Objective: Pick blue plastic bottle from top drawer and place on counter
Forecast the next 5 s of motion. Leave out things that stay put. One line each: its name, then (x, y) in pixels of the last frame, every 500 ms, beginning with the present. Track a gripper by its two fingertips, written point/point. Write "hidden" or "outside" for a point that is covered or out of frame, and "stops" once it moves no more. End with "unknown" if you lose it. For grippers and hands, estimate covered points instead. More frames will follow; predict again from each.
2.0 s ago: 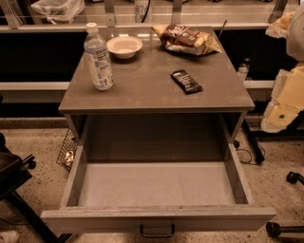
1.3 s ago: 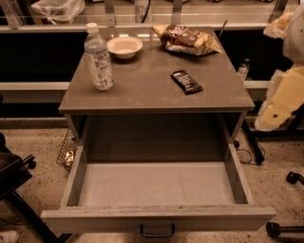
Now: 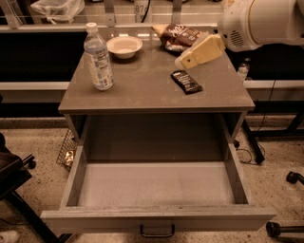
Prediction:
clear plastic water bottle: (99, 59) (99, 59) (99, 59) (99, 59) (98, 59) (98, 58) (97, 56) (96, 56) (95, 52) (96, 49) (97, 46)
robot gripper with yellow fingers: (179, 65)/(177, 61) (163, 65)/(162, 61) (130, 59)/(130, 55) (108, 61)/(110, 54) (94, 59)/(100, 50) (84, 56)/(94, 44) (75, 53)/(89, 39) (76, 51)/(85, 42) (76, 47)/(84, 38) (74, 44)/(85, 34) (73, 41)/(86, 29)

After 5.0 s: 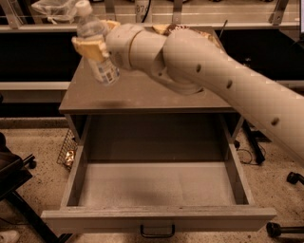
clear plastic water bottle: (97, 46) (96, 88) (99, 128) (129, 137) (129, 135) (126, 134) (116, 137) (118, 146) (120, 150) (122, 155) (122, 159)
robot gripper with yellow fingers: (73, 41)/(86, 29) (72, 85)/(87, 68) (75, 129)/(93, 106) (107, 136)/(128, 114) (108, 134)/(127, 113) (107, 134)/(123, 114) (100, 140)/(111, 118) (103, 148)/(114, 126) (105, 152)/(116, 131) (107, 155)/(118, 135) (106, 158)/(117, 138)

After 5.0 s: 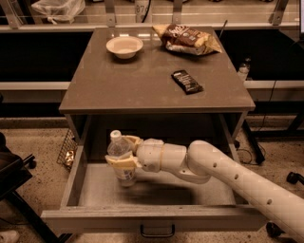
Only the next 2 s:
robot gripper with yellow fingers: (106, 158)/(117, 138) (105, 159)/(117, 140) (104, 159)/(116, 140) (104, 169)/(119, 135) (103, 179)/(122, 130)

